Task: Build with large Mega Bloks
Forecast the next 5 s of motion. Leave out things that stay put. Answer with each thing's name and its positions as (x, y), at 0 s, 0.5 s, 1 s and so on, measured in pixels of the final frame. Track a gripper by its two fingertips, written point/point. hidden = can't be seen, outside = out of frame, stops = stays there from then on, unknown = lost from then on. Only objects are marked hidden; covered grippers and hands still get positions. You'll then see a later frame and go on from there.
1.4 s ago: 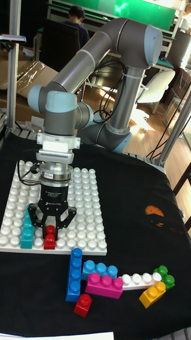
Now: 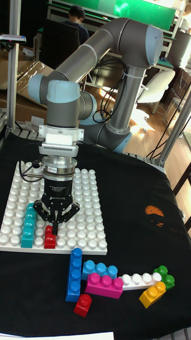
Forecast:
dark blue four-stud block: (74, 275) (74, 275) (74, 275) (75, 274) (77, 271) (78, 269) (77, 273) (77, 274) (77, 274) (77, 274) (76, 265)
black two-finger gripper: (53, 234)/(56, 235) (61, 241)/(64, 241) (62, 248)/(71, 249) (60, 251)/(74, 251) (59, 250)/(76, 251) (58, 249)/(77, 250) (64, 246)/(85, 246) (65, 250)/(86, 251) (65, 257)/(86, 258) (65, 263)/(85, 265) (65, 256)/(84, 257)

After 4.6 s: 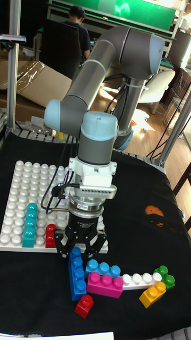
dark blue four-stud block: (77, 274) (75, 263) (74, 251) (72, 240) (72, 230) (71, 220) (71, 215) (71, 215) (73, 216) (74, 216) (72, 217)
black two-finger gripper: (65, 264)/(85, 266) (65, 254)/(83, 255) (65, 244)/(81, 245) (65, 233)/(79, 234) (65, 224)/(78, 225) (64, 215)/(77, 215) (64, 210)/(76, 210) (65, 210)/(77, 210) (66, 211)/(78, 211) (67, 212)/(79, 212) (65, 213)/(78, 213)

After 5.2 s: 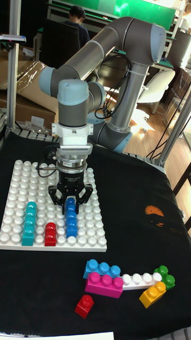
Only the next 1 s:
black two-finger gripper: (63, 214)/(77, 214) (62, 211)/(79, 209) (61, 209)/(80, 207)

